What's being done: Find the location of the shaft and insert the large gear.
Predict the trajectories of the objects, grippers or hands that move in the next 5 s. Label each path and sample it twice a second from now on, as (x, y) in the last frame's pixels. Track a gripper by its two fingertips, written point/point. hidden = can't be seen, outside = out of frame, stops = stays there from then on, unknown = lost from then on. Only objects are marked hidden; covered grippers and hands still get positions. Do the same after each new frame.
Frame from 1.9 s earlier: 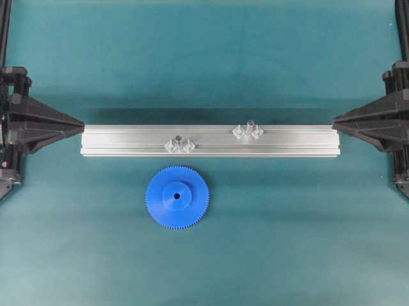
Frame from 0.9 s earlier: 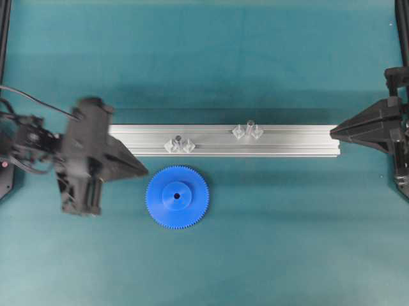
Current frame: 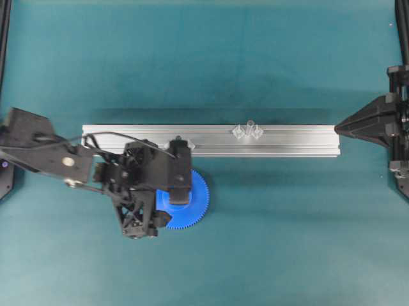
large blue gear: (177, 197) (177, 197) (177, 197) (177, 197) (181, 197) (186, 196) (194, 191) (216, 170) (234, 151) (246, 139) (248, 130)
robot's left gripper: (180, 178)/(178, 221) (186, 184)/(185, 224) (189, 177)/(190, 217) (187, 178)/(188, 217) (182, 178)/(183, 216) (189, 182)/(190, 213) (201, 179)/(200, 212) (225, 166)/(218, 201) (249, 134)/(242, 169) (264, 124)/(256, 158) (268, 113)/(260, 146)
robot's right gripper: (339, 127)/(339, 124) (339, 128)/(339, 124) (339, 131)/(339, 127) (339, 131)/(339, 127) (340, 131)/(340, 127) (343, 130)/(343, 127) (344, 130)/(345, 126) (346, 130)/(346, 126) (346, 130)/(346, 127) (347, 130)/(347, 126) (350, 130)/(350, 126)

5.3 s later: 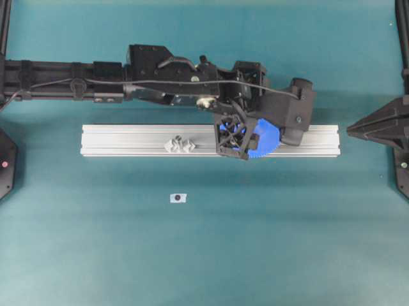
robot's left gripper: (271, 110)/(263, 143) (268, 103)/(260, 136) (267, 94)/(261, 127) (269, 120)/(261, 152) (261, 111)/(256, 143) (250, 107)/(246, 139) (243, 103)/(239, 135) (245, 100)/(241, 132) (246, 108)/(242, 140) (245, 107)/(239, 145) (242, 106)/(236, 147)

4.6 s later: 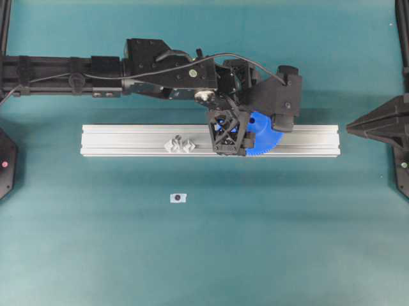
robot's left gripper: (245, 107)/(239, 146) (241, 106)/(234, 147) (251, 103)/(245, 145) (264, 98)/(257, 141) (261, 101)/(255, 143) (255, 94)/(250, 135) (255, 91)/(250, 132) (260, 84)/(256, 125) (256, 77)/(253, 117) (262, 112)/(254, 154) (260, 103)/(255, 146)

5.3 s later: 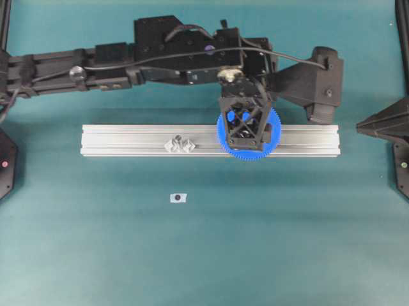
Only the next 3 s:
robot's left gripper: (261, 96)/(256, 142) (241, 95)/(239, 141) (206, 95)/(207, 142) (188, 98)/(191, 145) (183, 105)/(184, 153) (185, 105)/(185, 155) (185, 112)/(184, 162)

